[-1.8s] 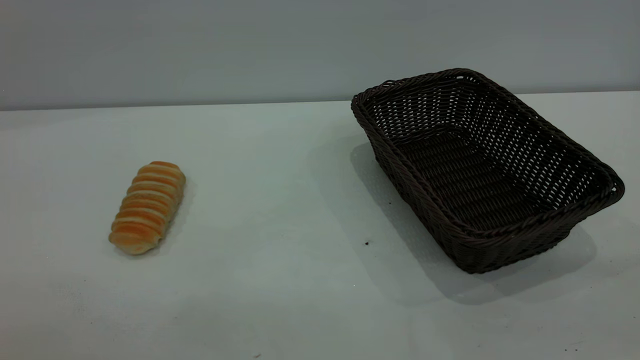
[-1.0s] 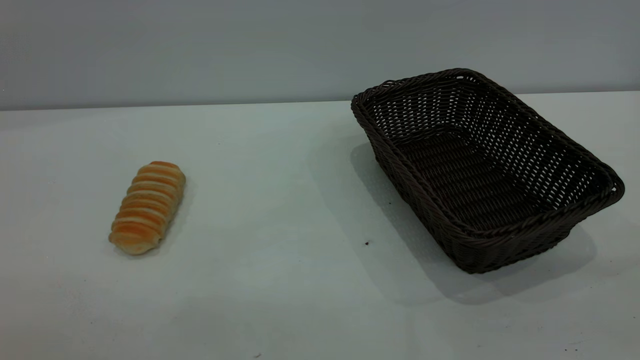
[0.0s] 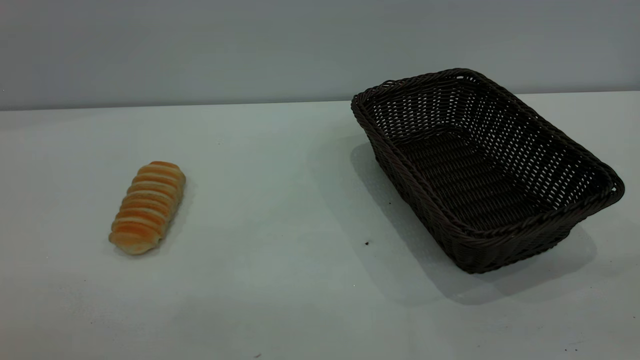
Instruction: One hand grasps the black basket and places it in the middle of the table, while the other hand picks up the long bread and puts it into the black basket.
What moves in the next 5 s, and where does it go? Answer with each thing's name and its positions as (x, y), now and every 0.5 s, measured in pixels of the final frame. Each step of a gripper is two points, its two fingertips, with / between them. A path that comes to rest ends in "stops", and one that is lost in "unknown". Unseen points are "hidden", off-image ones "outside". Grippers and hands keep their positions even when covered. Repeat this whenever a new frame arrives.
black wicker basket: (486, 172) (486, 172) (486, 172) (486, 172) (486, 172) (486, 172) (485, 171) (473, 166) (439, 164) (377, 179) (329, 200)
robot's right gripper: outside outside outside outside (619, 162)/outside (572, 191)/(605, 225) (552, 202)/(577, 229) (537, 204)/(553, 223) (534, 207)/(541, 214) (505, 188)/(513, 191) (418, 197)/(426, 200)

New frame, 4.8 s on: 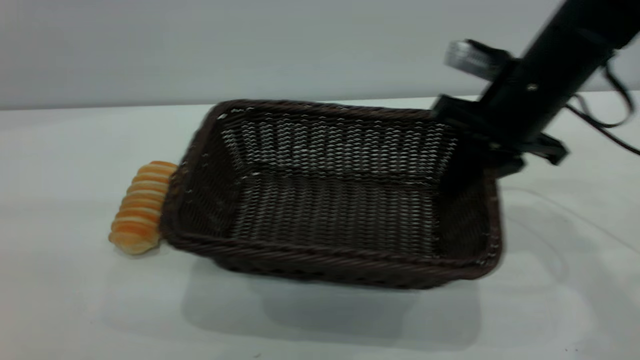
black wicker basket: (334, 194) (324, 207) (314, 220) (310, 225) stops
long ridged bread: (148, 207) (148, 207) (148, 207) (148, 207) (148, 207) (148, 207) (148, 207) (148, 207) (147, 205) (129, 167) (178, 121)
robot's left gripper: outside outside outside outside outside outside/(46, 132) (85, 158)/(112, 183) (127, 179)/(145, 211) (136, 202)/(151, 228) (134, 201)/(137, 204) (151, 99)/(155, 101)
robot's right gripper: (449, 187)/(457, 190) (418, 204)/(434, 208) (435, 143)/(473, 155) (554, 81)/(598, 73) outside outside outside stops

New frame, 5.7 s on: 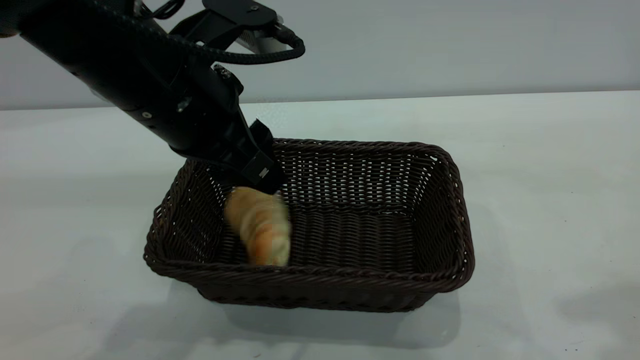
robot's left gripper: (251, 162)/(274, 183) (111, 115)/(144, 124) outside outside stops

